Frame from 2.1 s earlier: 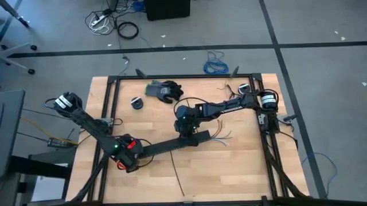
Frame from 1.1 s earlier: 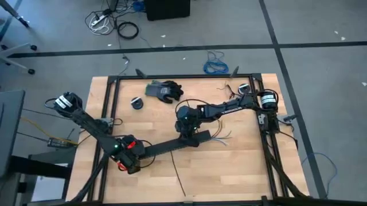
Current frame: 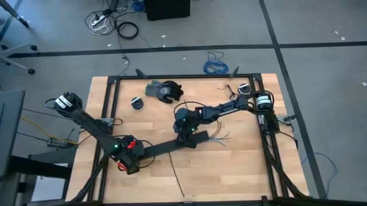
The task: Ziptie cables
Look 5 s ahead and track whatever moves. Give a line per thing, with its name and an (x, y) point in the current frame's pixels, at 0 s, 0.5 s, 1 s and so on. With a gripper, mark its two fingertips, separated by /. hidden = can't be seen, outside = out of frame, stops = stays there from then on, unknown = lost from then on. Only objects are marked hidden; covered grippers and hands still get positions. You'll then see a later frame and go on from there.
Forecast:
black slotted cable duct: (172, 146) (172, 146) (171, 146) (171, 146) (171, 146) (172, 146) (172, 146) (172, 146) (173, 145) (175, 138) (175, 132)
bundle of colored wires: (215, 135) (215, 135) (214, 135) (214, 135) (214, 136) (215, 136) (216, 137) (216, 137) (216, 136) (218, 133) (218, 127)
black zip tie: (175, 172) (175, 172) (174, 173) (174, 173) (174, 173) (175, 173) (175, 173) (175, 173) (175, 172) (176, 165) (175, 158)
black zip tie: (191, 118) (190, 118) (190, 118) (189, 118) (190, 119) (191, 119) (192, 120) (192, 120) (192, 119) (196, 113) (196, 107)
left gripper: (142, 159)/(139, 149) (142, 159)/(139, 149) (141, 159)/(139, 149) (141, 160)/(138, 149) (141, 160)/(138, 149) (141, 160)/(139, 149) (142, 160)/(139, 149) (140, 159)/(137, 148) (147, 159)/(144, 147) (151, 148)/(149, 139) (156, 134)/(155, 127)
right gripper: (177, 141)/(179, 143) (177, 141)/(179, 143) (176, 141)/(178, 143) (175, 141)/(178, 143) (173, 141)/(175, 142) (170, 141)/(172, 142) (167, 140)/(170, 141) (186, 138)/(188, 140) (189, 145)/(191, 147) (187, 140)/(188, 142) (190, 130)/(192, 132)

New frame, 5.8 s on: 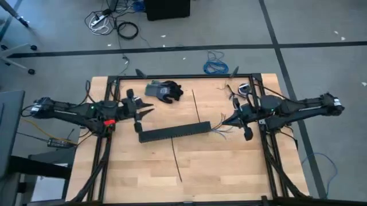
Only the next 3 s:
left gripper: (154, 109)/(154, 105) (142, 108)/(139, 105) (142, 119)/(141, 116) (142, 130)/(142, 128) (143, 129)/(143, 126) (143, 124)/(143, 121) (143, 123)/(143, 120)
right gripper: (221, 122)/(222, 124) (224, 125)/(224, 126) (223, 127)/(224, 128) (223, 129)/(223, 130) (225, 129)/(225, 130) (232, 130)/(232, 131) (237, 136)/(238, 137)

